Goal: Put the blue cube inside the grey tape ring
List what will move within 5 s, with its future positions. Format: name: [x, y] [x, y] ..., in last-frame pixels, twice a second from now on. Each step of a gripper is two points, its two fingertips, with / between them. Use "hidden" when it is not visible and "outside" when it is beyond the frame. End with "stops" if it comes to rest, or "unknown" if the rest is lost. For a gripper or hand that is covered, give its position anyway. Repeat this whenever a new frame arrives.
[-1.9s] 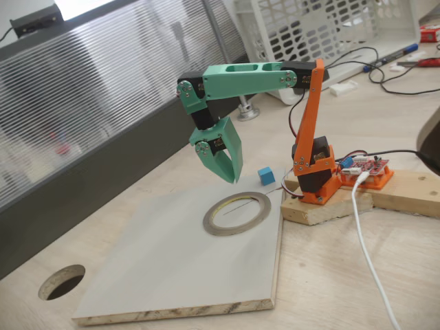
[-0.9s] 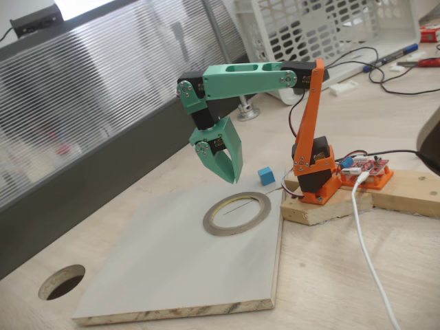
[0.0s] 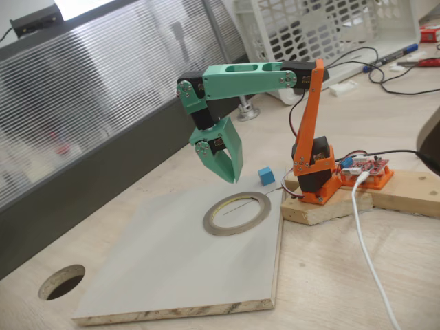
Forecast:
blue cube: [266, 176] [266, 176] [266, 176] [266, 176] [266, 176] [266, 176] [266, 176] [255, 176] [247, 175] [247, 175] [253, 177]
gripper: [247, 183]/[244, 184] [278, 159]/[276, 159] [279, 158]/[278, 158] [279, 158]/[278, 158] [267, 161]/[264, 160] [271, 156]/[249, 161] [275, 152]/[255, 170] [267, 165]/[243, 170] [268, 166]/[243, 171] [267, 167]/[242, 172] [273, 179]/[260, 181]

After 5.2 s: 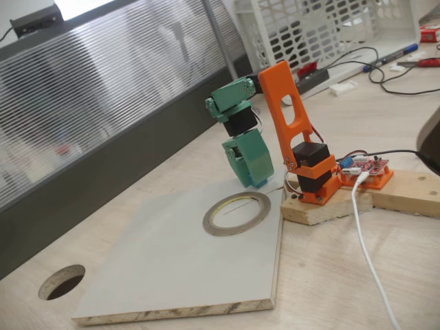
blue cube: [258, 179] [259, 178] [258, 174] [253, 157] [232, 158] [235, 182] [234, 195] [232, 204] [232, 204] [231, 207] [232, 209]
gripper: [273, 180]/[265, 181] [273, 179]/[266, 180] [268, 173]/[260, 172] [258, 158]/[253, 156] [238, 166]/[231, 165] [240, 192]/[233, 192] [238, 212]/[230, 212] [235, 214]/[227, 214] [235, 214]/[226, 214] [235, 215]/[225, 214] [252, 203]/[201, 212]

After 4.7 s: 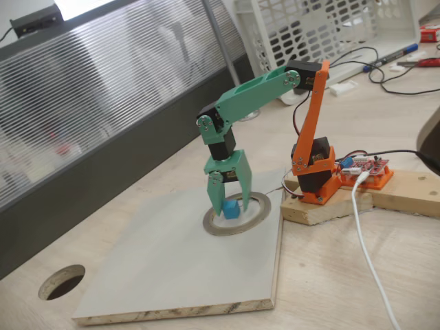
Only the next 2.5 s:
gripper: [246, 212]/[219, 215] [249, 200]/[197, 209] [241, 167]/[191, 184] [237, 164]/[188, 182] [240, 173]/[236, 175] [240, 173]/[239, 173]

